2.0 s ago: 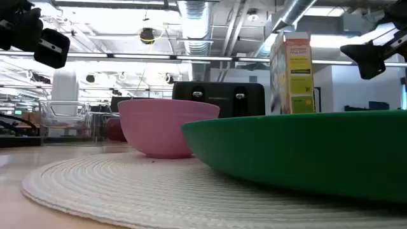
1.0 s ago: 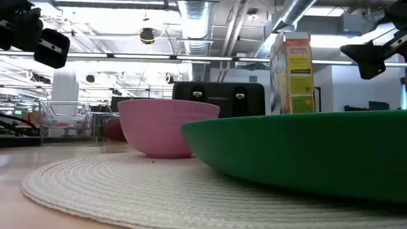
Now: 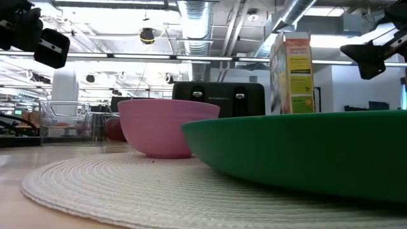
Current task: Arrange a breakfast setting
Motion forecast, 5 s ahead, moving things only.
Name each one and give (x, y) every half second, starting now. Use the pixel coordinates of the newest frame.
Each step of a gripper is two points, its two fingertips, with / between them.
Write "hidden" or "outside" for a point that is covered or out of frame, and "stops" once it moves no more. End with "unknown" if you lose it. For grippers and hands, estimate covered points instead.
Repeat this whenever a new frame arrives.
robot's left gripper: (36, 11)/(22, 3) (36, 11)/(22, 3) (62, 21)/(53, 15) (78, 31)/(73, 25) (84, 36)/(80, 30) (93, 47)/(91, 41) stops
robot's right gripper: (382, 14)/(340, 51) (382, 14)/(340, 51) (382, 14)/(340, 51) (382, 14)/(340, 51) (382, 14)/(340, 51) (372, 6)/(338, 51) (372, 5)/(339, 53) outside/(340, 43) outside outside/(316, 18) (287, 38)/(302, 56)

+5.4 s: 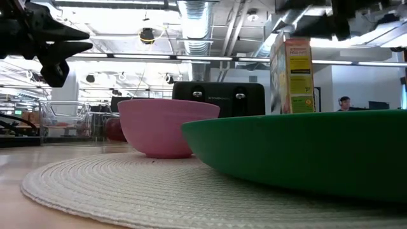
robot's right gripper: (276, 8)/(289, 35) outside outside/(322, 11) (306, 38)/(328, 47) (299, 70)/(327, 75) (288, 84)/(318, 86) (284, 98)/(315, 100) (282, 99)/(313, 102) (281, 98)/(311, 99) (285, 106)/(307, 106) (285, 104)/(301, 103)

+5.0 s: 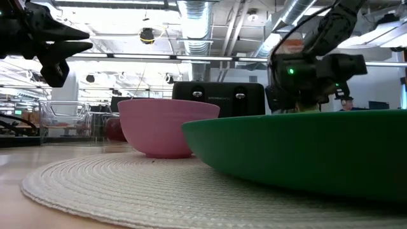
panda cereal box: (295, 90) (298, 74) (296, 53) (276, 12) (270, 2) (257, 23) (251, 29) (248, 28) (245, 35) (241, 39) (238, 39)
robot's right gripper: (285, 104)/(301, 103) (288, 95)/(304, 92) (288, 59)/(302, 57) (278, 2)/(288, 7) outside (281, 23)/(268, 23) (278, 35)/(262, 30) (276, 37)/(260, 30) (275, 38)/(259, 31) (268, 49)/(253, 41) (265, 38)/(249, 27)

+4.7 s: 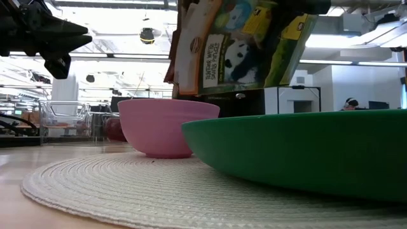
panda cereal box: (240, 39) (237, 39) (234, 39) (233, 39) (234, 40) (234, 38) (233, 34) (231, 36) (234, 31) (240, 20) (254, 13)
robot's right gripper: (267, 46)/(252, 37) (265, 39)/(248, 28) (262, 36)/(244, 25) (262, 36)/(244, 25) (263, 36)/(245, 25) (263, 35)/(246, 23) (262, 33)/(244, 21) (261, 33)/(244, 21) (262, 34)/(245, 21) (265, 33)/(252, 22) (274, 18)/(265, 11)

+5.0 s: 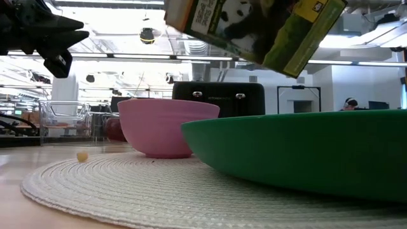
panda cereal box: (254, 13) (270, 0) (281, 4) (291, 19) (300, 41) (304, 61) (303, 79) (301, 90) stops
robot's left gripper: (88, 34)/(84, 28) (88, 34)/(84, 28) (88, 34)/(85, 28) (88, 33)/(84, 27) (93, 38)/(90, 32) (94, 22)/(93, 17) (95, 24)/(94, 20) (95, 25)/(94, 20) stops
robot's right gripper: (274, 18)/(265, 11) (269, 0)/outside (272, 2)/(286, 1) (306, 6)/(321, 7) (301, 45)/(317, 46) (291, 77)/(307, 76) (286, 98)/(302, 98) (288, 103)/(305, 102) (291, 111)/(310, 111) (289, 113)/(310, 111) (290, 115)/(311, 113)

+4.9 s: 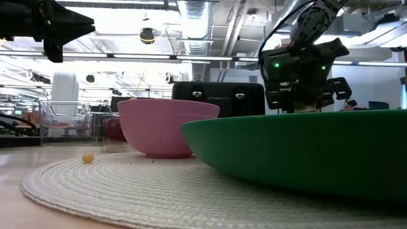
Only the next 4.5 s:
robot's left gripper: (96, 28)/(95, 23) (95, 27)/(95, 22) (87, 35)/(83, 31) (85, 47)/(81, 43) (85, 62)/(82, 60) (84, 65)/(81, 64) stops
robot's right gripper: (290, 114)/(311, 112) (289, 115)/(311, 113) (291, 114)/(312, 112) (291, 114)/(312, 111) (291, 113)/(312, 111) (291, 113)/(312, 111) (295, 115)/(316, 113) (298, 115)/(320, 112) (296, 119)/(328, 115) (303, 117)/(339, 114)

